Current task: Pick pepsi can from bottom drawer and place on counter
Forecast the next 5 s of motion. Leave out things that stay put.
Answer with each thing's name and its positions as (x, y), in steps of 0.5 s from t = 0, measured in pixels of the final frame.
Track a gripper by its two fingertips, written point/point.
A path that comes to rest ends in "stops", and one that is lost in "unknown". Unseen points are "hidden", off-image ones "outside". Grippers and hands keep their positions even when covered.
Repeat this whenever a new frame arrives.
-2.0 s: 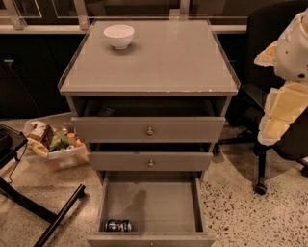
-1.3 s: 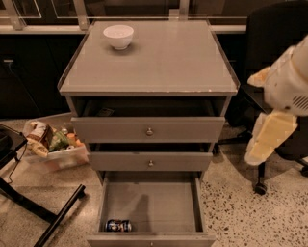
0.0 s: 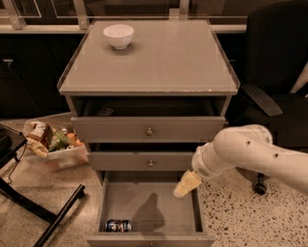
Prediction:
robot gripper: (177, 195)/(197, 149) (174, 193)/(196, 149) (169, 199)/(187, 155) (162, 209)/(176, 166) (156, 220)/(165, 176) (144, 224)/(151, 183) (132, 229)/(137, 189) (132, 229)/(137, 189) (129, 227)/(135, 188) (125, 226)/(132, 189) (121, 228)/(130, 191)

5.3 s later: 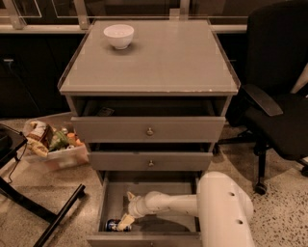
blue pepsi can: (118, 226) (118, 226) (118, 226) (118, 228) (118, 229) (115, 216) (114, 212) (115, 212) (115, 211) (114, 211) (113, 210)
robot gripper: (118, 229)/(128, 192) (118, 230)/(128, 193) (120, 231)/(130, 194) (120, 233)/(130, 196) (121, 234)/(130, 196) (121, 230)/(130, 193) (120, 228)/(129, 191) (119, 228)/(129, 191) (118, 229)/(125, 192) (115, 230)/(120, 194) (112, 228)/(116, 195)

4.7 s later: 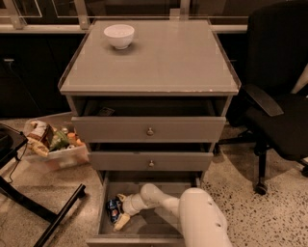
blue pepsi can: (114, 211) (113, 209) (115, 206) (120, 204) (127, 207) (133, 205) (140, 203) (141, 202) (140, 197) (136, 179) (135, 163)
robot gripper: (115, 230)/(118, 194) (112, 227)/(116, 195) (113, 221)/(119, 192) (117, 218)/(123, 190) (125, 223)/(128, 192) (131, 221)/(136, 190) (137, 220)/(143, 188) (139, 219)/(143, 184) (140, 215)/(141, 179) (136, 198)/(137, 161) (134, 182)/(136, 143)

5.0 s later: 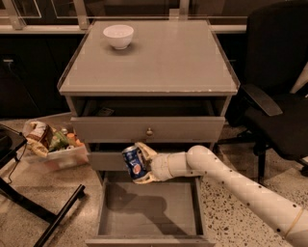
blue pepsi can: (135, 163) (137, 152) (138, 147) (137, 130) (133, 103) (134, 73) (148, 42) (165, 33) (177, 41) (184, 48) (183, 53)
robot gripper: (134, 182)/(136, 143) (135, 172)/(139, 132) (136, 167)/(141, 127) (137, 151)/(139, 109) (134, 126)/(134, 79) (135, 98)/(137, 48) (144, 69)/(155, 15) (159, 59)/(176, 11) (169, 64)/(188, 23) (175, 69)/(196, 32) (176, 73)/(193, 39)

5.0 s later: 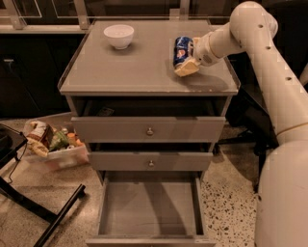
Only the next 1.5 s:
blue pepsi can: (183, 53) (184, 56) (184, 58) (185, 63)
robot gripper: (176, 73)/(193, 39) (176, 76)/(193, 41) (178, 77)/(192, 44) (178, 84)/(192, 45)

